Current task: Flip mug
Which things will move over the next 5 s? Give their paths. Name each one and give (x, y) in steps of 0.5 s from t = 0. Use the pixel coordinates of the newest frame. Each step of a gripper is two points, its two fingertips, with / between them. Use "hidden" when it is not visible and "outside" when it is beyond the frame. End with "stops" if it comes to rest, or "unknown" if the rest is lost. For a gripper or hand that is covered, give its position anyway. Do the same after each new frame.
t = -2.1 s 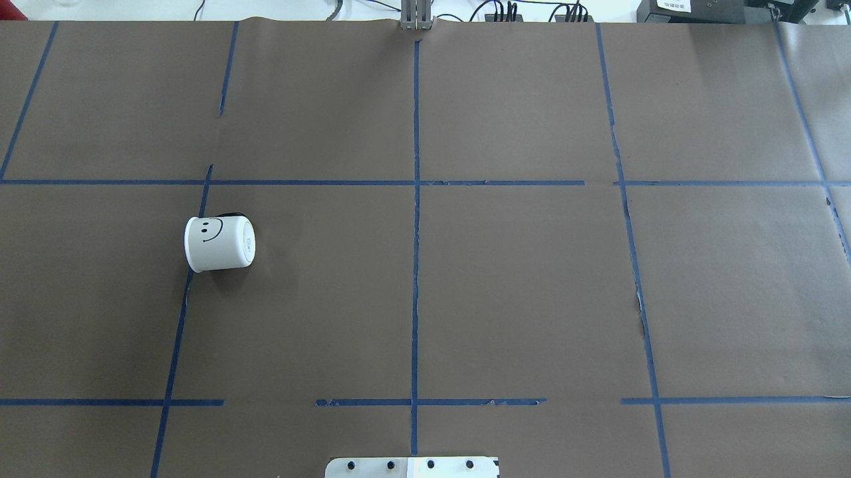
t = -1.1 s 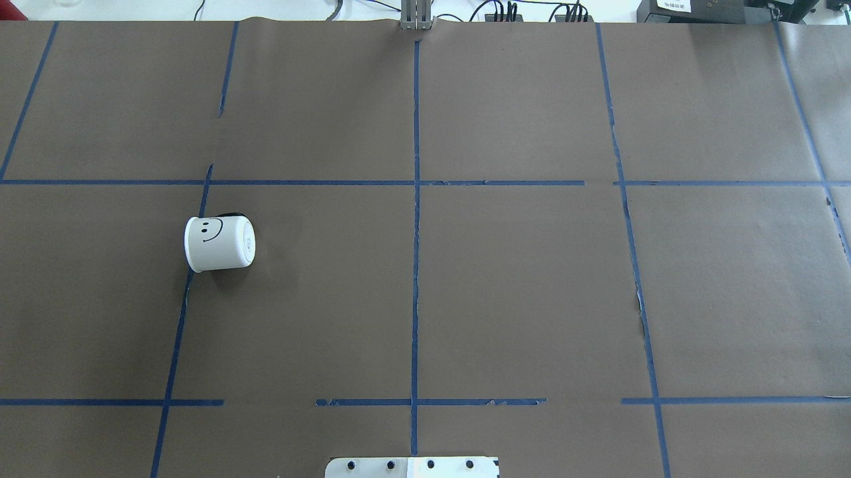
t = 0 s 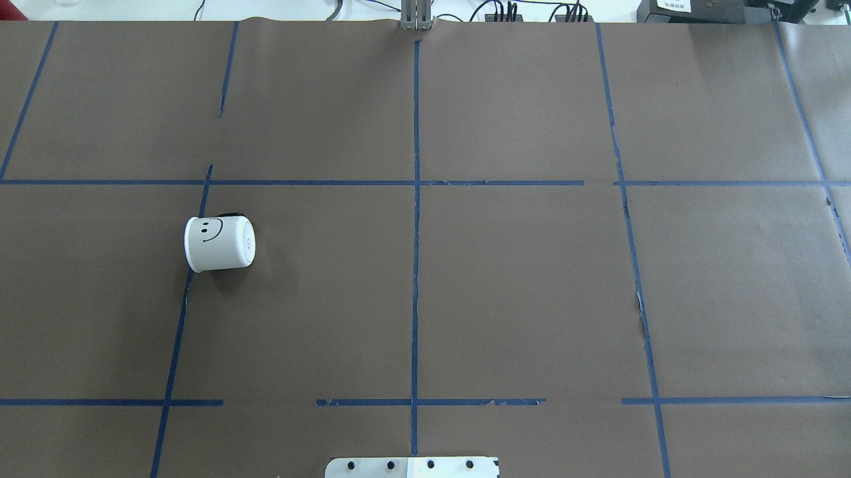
white smiley mug: (219, 243) (219, 243) (219, 243) (219, 243) (219, 243) (219, 243) (220, 243) (221, 243) (229, 236) (244, 227) (305, 200)
robot's left gripper: outside (3, 184)/(43, 174) (72, 197)/(101, 182) (139, 187)/(157, 167) (153, 201)/(156, 176) (180, 239)/(181, 212) (196, 241)/(197, 214) (213, 239)/(215, 212) (224, 225)/(225, 218) (231, 216)/(231, 213) (298, 186)/(299, 184)

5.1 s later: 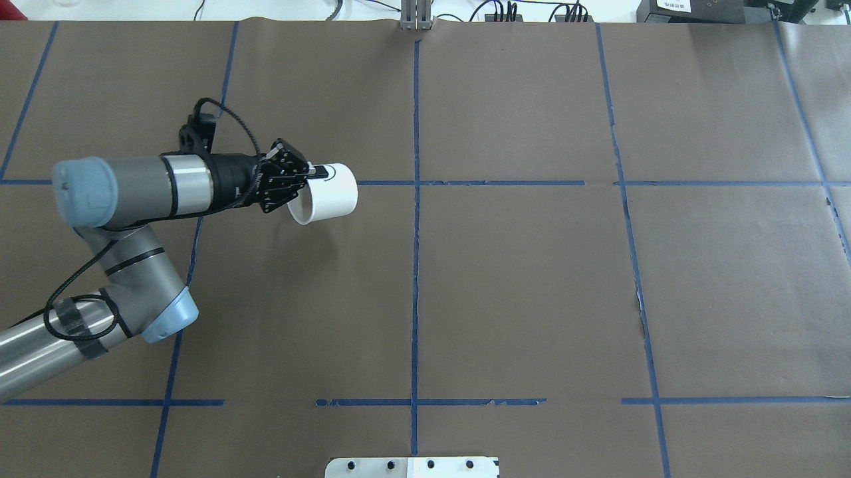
white smiley mug: (323, 193) (382, 187) (402, 196) (402, 216) (408, 233) (410, 241) stops
robot's left gripper: (326, 175)/(327, 172) (402, 164)/(405, 162) (422, 182)/(425, 180) (415, 209)/(418, 207) (425, 225)/(428, 224) (427, 232)/(430, 230) (426, 235)/(430, 232) (402, 229)/(443, 209) (328, 177)/(386, 160) (163, 114)/(226, 121) outside

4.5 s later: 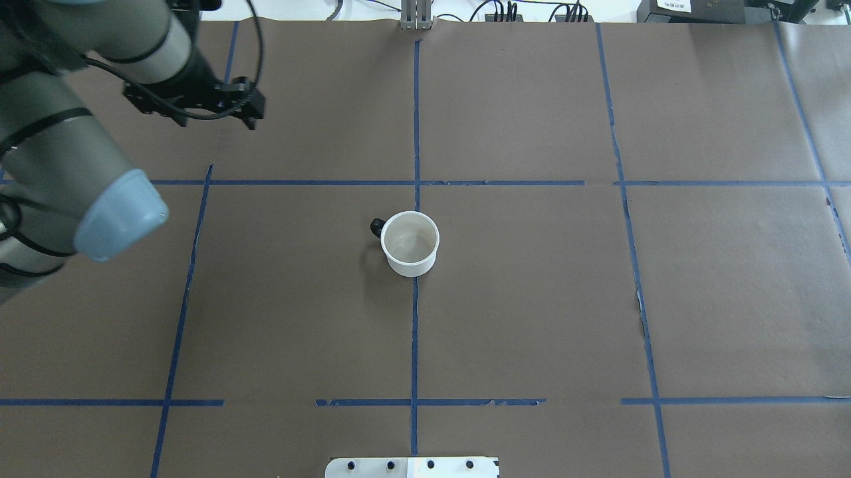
robot's left gripper: (184, 120)/(247, 124) outside outside outside outside outside outside outside outside outside outside

